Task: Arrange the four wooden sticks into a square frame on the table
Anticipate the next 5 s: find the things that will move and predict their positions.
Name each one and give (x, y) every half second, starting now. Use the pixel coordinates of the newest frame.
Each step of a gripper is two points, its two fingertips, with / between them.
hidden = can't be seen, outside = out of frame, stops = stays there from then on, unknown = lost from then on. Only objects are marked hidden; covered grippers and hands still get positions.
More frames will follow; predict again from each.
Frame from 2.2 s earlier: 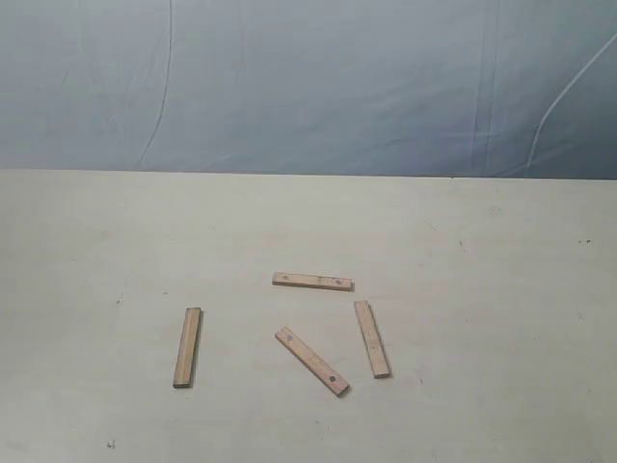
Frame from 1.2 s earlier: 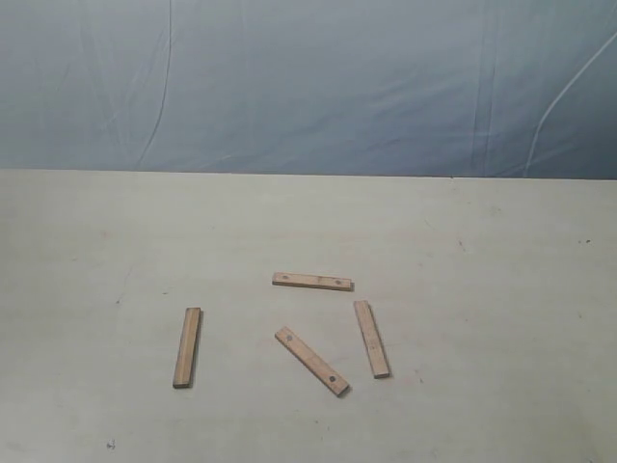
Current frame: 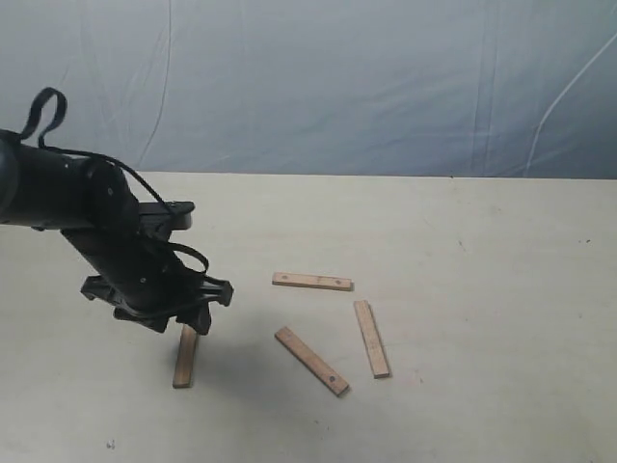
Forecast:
plain wooden stick: (187, 347) (214, 319) (240, 324) (239, 332) (227, 319) (203, 311) (171, 306) (171, 310) stops
wooden stick with two dots: (312, 361) (312, 361) (312, 361) (298, 345) (274, 319) (242, 302) (204, 290) stops
robot's left gripper: (169, 331)/(211, 333) (187, 327)/(205, 330) (261, 319)/(276, 328) (275, 338)/(289, 349) (261, 343)/(277, 353) (148, 281)/(168, 281) (157, 300)/(175, 298) (158, 312)/(201, 308) (107, 271)/(107, 271) (37, 264)/(37, 264) outside

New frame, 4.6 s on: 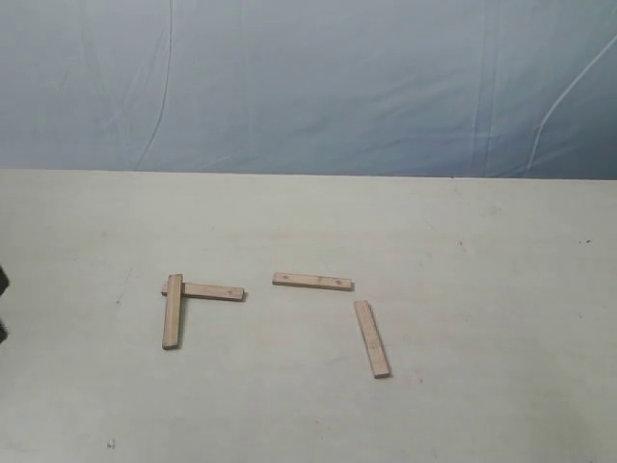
plain wooden stick: (173, 312) (173, 312) (173, 312) (173, 312) (173, 312) (173, 312) (173, 312) (173, 312) (173, 309) (225, 269) (290, 219)
wooden stick with two dots: (202, 291) (202, 291) (202, 291) (202, 291) (202, 291) (202, 291) (202, 291) (202, 291) (203, 291) (255, 254) (319, 206)
plain wooden stick: (371, 339) (371, 339) (371, 339) (371, 339) (371, 339) (337, 327) (252, 299) (224, 319) (225, 323) (279, 282) (346, 231)
robot's left gripper: (5, 279)/(5, 279) outside outside outside stops
robot's right gripper: outside outside (596, 80)/(596, 80) (452, 231)/(474, 227) (347, 328)/(391, 319) (354, 337)/(371, 333) (239, 288)/(258, 286) (211, 312)/(230, 313) (213, 319)/(231, 320) (228, 297)/(246, 299) (331, 227)/(348, 228)

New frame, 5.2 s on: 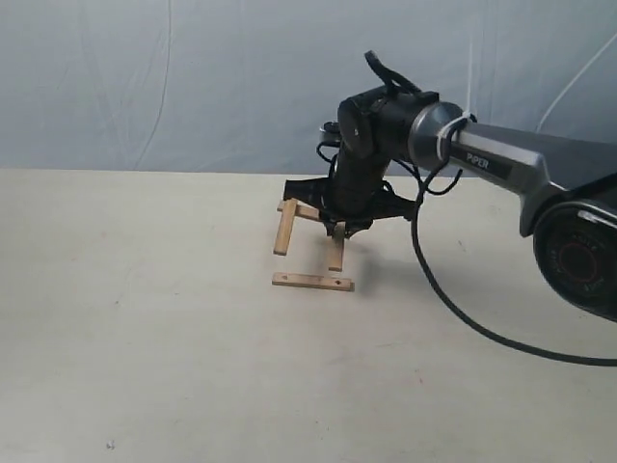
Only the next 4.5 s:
plain wooden stick: (286, 227) (295, 239) (249, 313) (255, 327) stops
wooden stick with two dots: (315, 214) (323, 226) (277, 292) (285, 307) stops
plain wooden stick: (338, 240) (349, 247) (310, 313) (314, 331) stops
wooden stick with two dots: (312, 282) (320, 265) (281, 338) (283, 356) stops
robot's right gripper: (331, 233)/(347, 235) (339, 244)/(355, 245) (298, 306)/(316, 305) (287, 319)/(337, 318) (419, 298)/(419, 298) (597, 310)/(597, 310) outside outside outside outside

